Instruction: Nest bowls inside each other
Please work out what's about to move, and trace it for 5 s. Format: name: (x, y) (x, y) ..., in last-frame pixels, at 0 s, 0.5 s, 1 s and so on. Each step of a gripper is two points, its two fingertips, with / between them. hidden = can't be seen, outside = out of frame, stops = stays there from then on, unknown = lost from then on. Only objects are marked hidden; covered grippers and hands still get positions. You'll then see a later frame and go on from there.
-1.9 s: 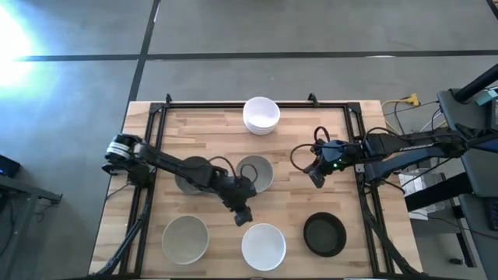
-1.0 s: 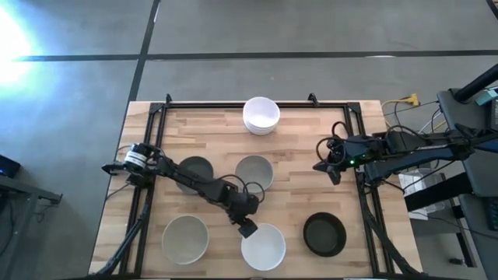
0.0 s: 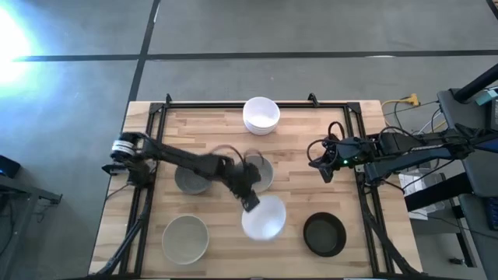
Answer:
white bowl: (264, 217) (256, 134) (254, 117) (253, 101) (261, 103) (263, 108) (262, 116) stops
robot's left gripper: (258, 202)/(258, 202) (243, 125)/(243, 125) (233, 103)/(233, 103) (240, 93)/(240, 93) (248, 93)/(248, 93) (252, 97)/(252, 97) (251, 103)/(251, 103) (248, 97)/(254, 102) (244, 91)/(250, 97) (227, 122)/(232, 129) (205, 178)/(209, 184)
robot's right gripper: (309, 164)/(309, 164) (307, 157)/(307, 157) (305, 147)/(305, 147) (305, 144)/(305, 144) (300, 147)/(300, 147) (298, 147)/(299, 147) (298, 147)/(298, 147) (298, 147)/(298, 147) (298, 147)/(298, 147) (295, 148)/(295, 148) (295, 150)/(295, 150)

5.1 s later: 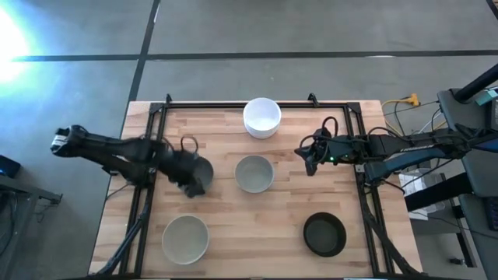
dark gray bowl: (194, 175) (194, 175) (194, 175) (195, 175) (213, 148) (230, 120) (247, 99) (258, 104) (261, 113) stops
robot's left gripper: (201, 186)/(206, 193) (194, 199)/(200, 207) (200, 188)/(206, 196) (200, 189)/(206, 196) (209, 188)/(210, 188) (226, 144)/(226, 144) (255, 114)/(255, 114) (259, 120)/(259, 120) (261, 129)/(261, 129) (262, 126)/(261, 132) (266, 120)/(267, 127)
robot's right gripper: (294, 151)/(294, 151) (294, 152)/(294, 152) (296, 154)/(296, 154) (295, 155)/(295, 155) (295, 155)/(295, 155) (295, 153)/(295, 153) (298, 144)/(298, 144) (313, 142)/(313, 142) (313, 141)/(313, 141) (313, 141)/(313, 141) (309, 141)/(309, 141)

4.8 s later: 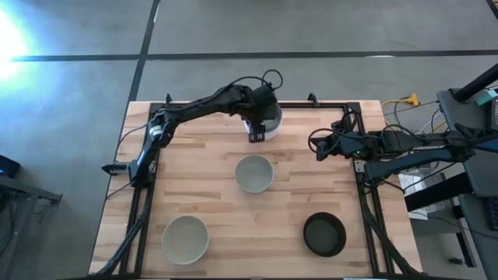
light gray bowl: (254, 174) (254, 174) (254, 174) (254, 174) (254, 174) (254, 174) (254, 174) (253, 176) (260, 153) (263, 96) (264, 108)
robot's left gripper: (263, 118)/(264, 128) (270, 122)/(270, 123) (268, 127)/(268, 127) (260, 119)/(260, 119) (238, 147)/(239, 148) (235, 159)/(241, 162) (236, 165)/(243, 169) (239, 174)/(240, 175) (252, 147)/(252, 147) (253, 95)/(253, 95) (253, 102)/(253, 102)

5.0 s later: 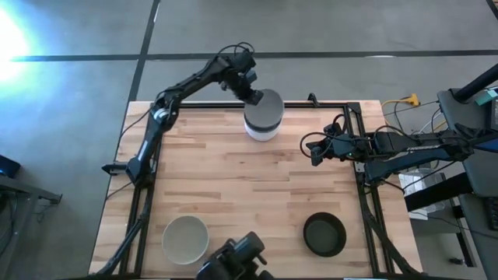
large beige bowl: (185, 240) (185, 240) (185, 240) (185, 240) (185, 240) (185, 240) (185, 240) (185, 240) (192, 232) (198, 224) (205, 216)
robot's left gripper: (253, 102)/(253, 102) (251, 106)/(252, 107) (250, 95)/(256, 101) (254, 98)/(255, 99) (253, 102)/(253, 102) (247, 94)/(247, 94) (210, 156)/(210, 156) (193, 208)/(193, 208) (192, 212)/(194, 218) (187, 213)/(188, 221) (205, 202)/(205, 202)

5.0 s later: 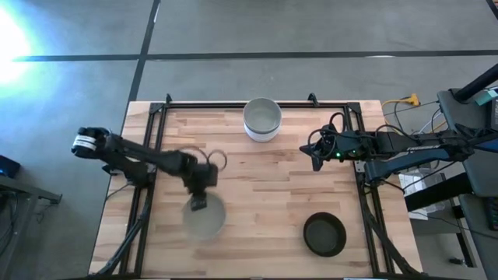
large beige bowl: (205, 216) (225, 180) (245, 143) (265, 107) (263, 108) (261, 110) stops
robot's left gripper: (205, 202)/(205, 202) (244, 120)/(244, 120) (261, 96)/(261, 96) (255, 100)/(255, 100) (250, 105)/(252, 106) (251, 92)/(257, 97) (249, 77)/(255, 83) (261, 92)/(262, 92) (257, 100)/(257, 100) (272, 100)/(272, 100) (284, 112)/(284, 112)

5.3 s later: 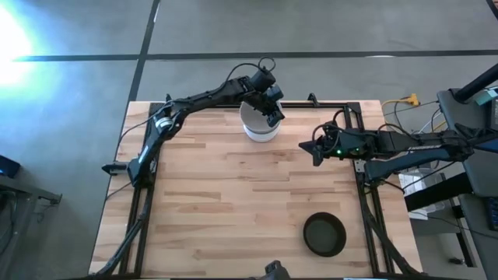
robot's left gripper: (284, 116)/(284, 116) (286, 102)/(286, 102) (280, 99)/(280, 99) (274, 81)/(274, 81) (244, 115)/(244, 115) (227, 153)/(227, 153) (214, 150)/(214, 150) (210, 155)/(210, 155) (216, 154)/(216, 154) (218, 154)/(218, 154) (220, 153)/(220, 153)
robot's right gripper: (299, 145)/(299, 145) (299, 145)/(299, 145) (299, 145)/(299, 145) (299, 145)/(299, 145) (299, 145)/(299, 145) (300, 152)/(300, 152) (310, 178)/(312, 173) (326, 208)/(327, 195) (323, 217)/(324, 204) (321, 224)/(322, 214) (322, 222)/(322, 221)

